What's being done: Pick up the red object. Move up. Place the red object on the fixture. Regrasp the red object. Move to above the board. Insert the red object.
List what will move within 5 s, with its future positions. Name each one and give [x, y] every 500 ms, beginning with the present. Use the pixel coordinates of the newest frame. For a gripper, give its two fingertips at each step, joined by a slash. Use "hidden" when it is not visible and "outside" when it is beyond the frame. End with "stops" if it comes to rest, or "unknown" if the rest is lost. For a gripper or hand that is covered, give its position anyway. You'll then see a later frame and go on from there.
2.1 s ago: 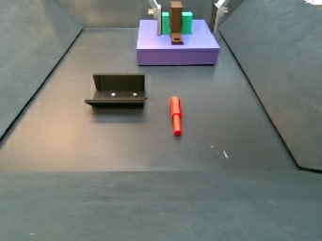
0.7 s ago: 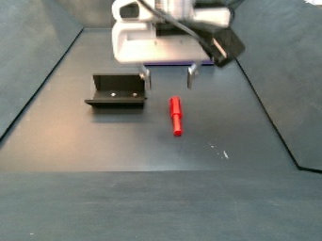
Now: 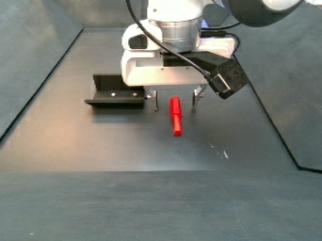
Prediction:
red stepped peg: [176, 115] [176, 115] [178, 115] [178, 114] [178, 110] [179, 102] [174, 83] [159, 52] [151, 35] [139, 50] [127, 57]
gripper: [156, 107]/[191, 106] [158, 106]/[193, 106] [167, 105]/[183, 105] [166, 105]/[182, 105] [167, 103]/[183, 103] [169, 89]/[186, 89] [162, 73]/[179, 72] [149, 41]/[166, 40] [143, 20]/[159, 19] [129, 39]/[145, 38] [119, 46]/[135, 45]

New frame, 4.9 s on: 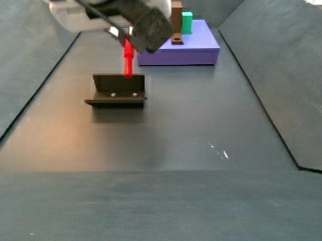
red stepped peg: [129, 55] [121, 66] [117, 77] [117, 79] [119, 77] stops
gripper: [120, 43]/[136, 41] [115, 50]/[130, 50] [113, 64]/[128, 65] [102, 65]/[136, 67] [93, 42]/[130, 49] [77, 31]/[115, 43] [60, 32]/[100, 44] [57, 34]/[99, 41] [69, 39]/[108, 44] [91, 55]/[128, 58] [106, 66]/[141, 67]

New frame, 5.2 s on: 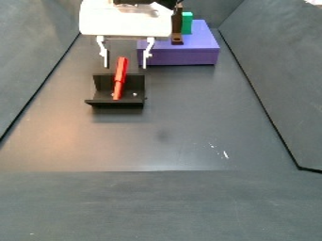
red stepped peg: [120, 77] [123, 75] [126, 74] [128, 72] [128, 67] [115, 2] hidden hidden hidden hidden hidden
gripper: [107, 67]/[142, 69] [116, 67]/[132, 68] [117, 65]/[133, 65] [120, 63]/[135, 64] [120, 54]/[136, 55] outside outside outside outside outside outside

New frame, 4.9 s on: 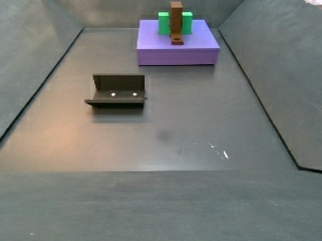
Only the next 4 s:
red stepped peg: hidden hidden [174, 4] [176, 13] [178, 18] [178, 20] [180, 22] [177, 28] [177, 32]
gripper: outside outside outside [168, 1]/[182, 2] [169, 6]/[183, 6] [170, 11]/[184, 11] [171, 11]/[185, 12] [167, 20]/[181, 21] [168, 24]/[181, 24]

